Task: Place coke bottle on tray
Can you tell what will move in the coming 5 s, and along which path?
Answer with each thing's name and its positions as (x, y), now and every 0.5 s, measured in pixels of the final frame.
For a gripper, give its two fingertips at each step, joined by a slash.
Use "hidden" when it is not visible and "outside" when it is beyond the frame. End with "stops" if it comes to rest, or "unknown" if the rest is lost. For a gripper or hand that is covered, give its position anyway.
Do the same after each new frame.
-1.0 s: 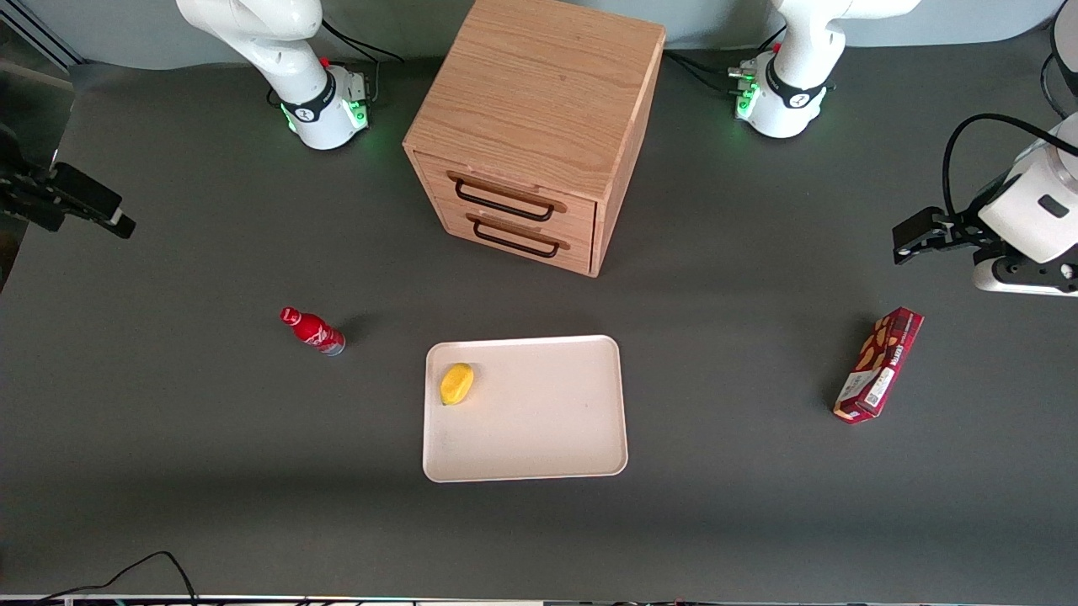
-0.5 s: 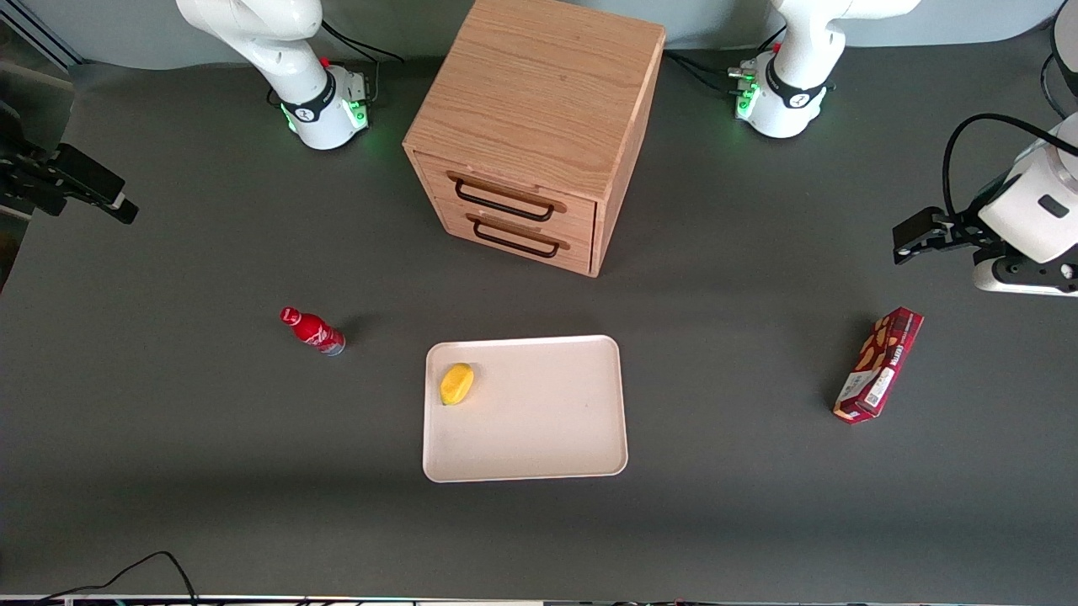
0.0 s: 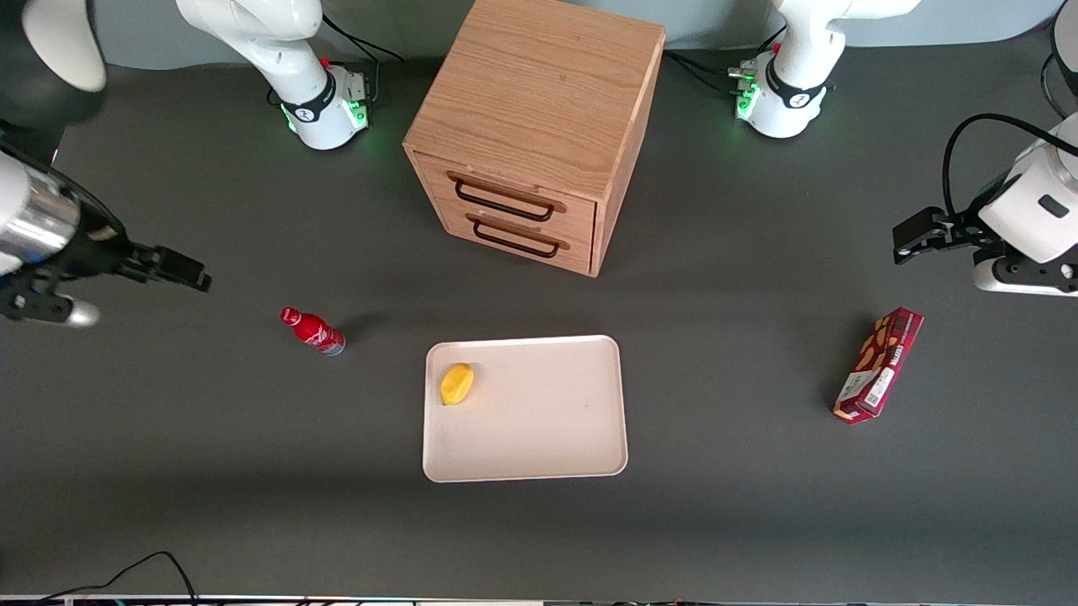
red coke bottle: (315, 332) (315, 332) (315, 332) (322, 335) (321, 351) (346, 377) (423, 421) (441, 448) (443, 454) stops
gripper: (154, 280)/(210, 289) (257, 325)/(303, 331) (281, 321)/(324, 326) (297, 324)/(313, 326) (273, 335)/(290, 336) (322, 353)/(343, 354) (406, 415)/(425, 416) (419, 433)/(437, 434) (398, 442)/(438, 448) (245, 381)/(306, 391) (106, 278)/(172, 285)

